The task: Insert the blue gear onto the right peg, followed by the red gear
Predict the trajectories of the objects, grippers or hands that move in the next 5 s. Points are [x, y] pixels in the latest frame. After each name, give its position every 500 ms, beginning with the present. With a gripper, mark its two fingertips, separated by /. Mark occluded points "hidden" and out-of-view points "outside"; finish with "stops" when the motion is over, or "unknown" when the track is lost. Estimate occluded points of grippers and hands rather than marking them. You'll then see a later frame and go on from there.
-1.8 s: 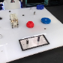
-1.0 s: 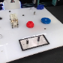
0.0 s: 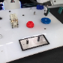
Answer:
blue gear: [46, 21] [46, 21] [46, 21] [46, 21] [46, 21] [47, 19] [47, 18] [45, 19] [45, 21] [43, 29] [41, 33]
gripper: [45, 15]/[60, 15] [41, 23]/[55, 22] [38, 25]/[51, 24] [38, 25]/[52, 24] [39, 25]/[51, 24] [41, 23]/[51, 23] [40, 21]/[51, 20] [37, 22]/[49, 21] [36, 23]/[50, 21] [32, 32]/[47, 30] [29, 40]/[45, 38]

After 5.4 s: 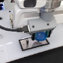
blue gear: [40, 36] [40, 36] [40, 36] [40, 36] [39, 38] [39, 39] [39, 40] stops
gripper: [28, 41]/[44, 39] [29, 41]/[44, 39] [29, 39]/[44, 37] [28, 41]/[43, 39] [28, 43]/[42, 42] [27, 47]/[42, 45] [27, 47]/[42, 45] [25, 39]/[46, 36] [25, 30]/[45, 28] [21, 25]/[39, 23] [19, 25]/[36, 23]

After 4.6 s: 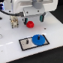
red gear: [30, 24] [30, 24] [30, 24] [30, 24] [30, 24] [31, 24] [33, 23] [33, 23] [34, 25] [36, 27] [36, 31]
gripper: [21, 25]/[38, 23] [19, 25]/[35, 24] [19, 26]/[35, 25] [19, 28]/[35, 26] [20, 28]/[34, 27] [23, 27]/[31, 26] [23, 25]/[32, 24] [22, 25]/[31, 24] [23, 25]/[34, 24] [25, 30]/[36, 29] [26, 35]/[37, 34]

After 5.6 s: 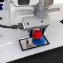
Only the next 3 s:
red gear: [37, 35] [37, 35] [38, 34] [38, 33] [38, 35] [40, 35] [39, 38]
gripper: [26, 38]/[36, 37] [26, 37]/[37, 36] [26, 38]/[37, 37] [27, 36]/[38, 35] [27, 38]/[37, 37] [29, 38]/[40, 37] [29, 43]/[39, 42]

